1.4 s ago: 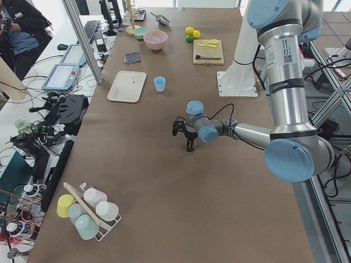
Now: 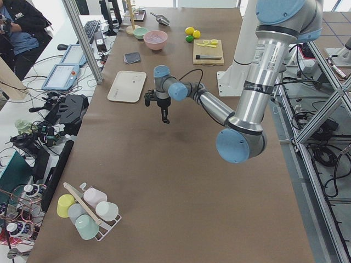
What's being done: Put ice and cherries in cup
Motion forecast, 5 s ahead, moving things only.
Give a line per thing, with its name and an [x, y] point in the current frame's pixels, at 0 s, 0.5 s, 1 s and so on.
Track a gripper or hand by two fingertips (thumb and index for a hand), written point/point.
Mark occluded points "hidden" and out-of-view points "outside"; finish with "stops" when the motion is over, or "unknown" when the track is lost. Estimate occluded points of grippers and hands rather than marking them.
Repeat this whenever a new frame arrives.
dark cherries: [167, 122] [161, 100] [155, 79] [158, 76] [161, 74] hidden hidden hidden hidden [160, 82] [160, 82]
human hand on the right: [11, 24]/[7, 30] [11, 24]/[7, 30] [11, 24]/[7, 30] [11, 25]/[7, 30] [12, 26]/[7, 31] [12, 27]/[7, 31] [12, 27]/[7, 31] [11, 27]/[7, 31] [11, 27]/[6, 32] [14, 30]/[10, 35] [23, 39]/[19, 43]
human hand on the left: [3, 19]/[2, 16] [3, 19]/[2, 16] [3, 19]/[2, 16] [3, 24]/[4, 25] [3, 29]/[6, 33] [3, 29]/[6, 34] [3, 30]/[6, 34] [3, 27]/[5, 29] [2, 25]/[4, 24] [3, 24]/[5, 22] [7, 25]/[10, 25]
robot's left gripper: [167, 124]/[167, 121] [154, 97]/[153, 94] [156, 80]/[154, 78] [161, 76]/[159, 74] [162, 75]/[159, 73] [163, 76]/[157, 70] [162, 95]/[157, 86] [149, 136]/[149, 122] [142, 188]/[144, 168] [143, 217]/[145, 194] [146, 223]/[149, 200]

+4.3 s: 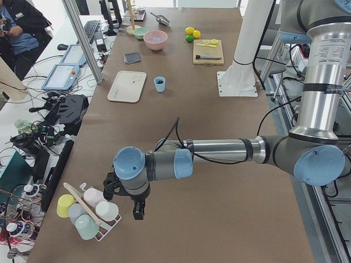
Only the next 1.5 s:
human hand on the right: [11, 27]/[6, 32] [20, 36]/[16, 40] [29, 44]/[26, 49] [37, 53]/[36, 58]
human hand on the left: [2, 23]/[3, 20] [5, 25]/[8, 24] [9, 27]/[14, 28] [13, 28]/[19, 32]
robot's left gripper: [142, 212]/[144, 189] [146, 222]/[148, 199] [144, 222]/[148, 199] [135, 215]/[139, 192]

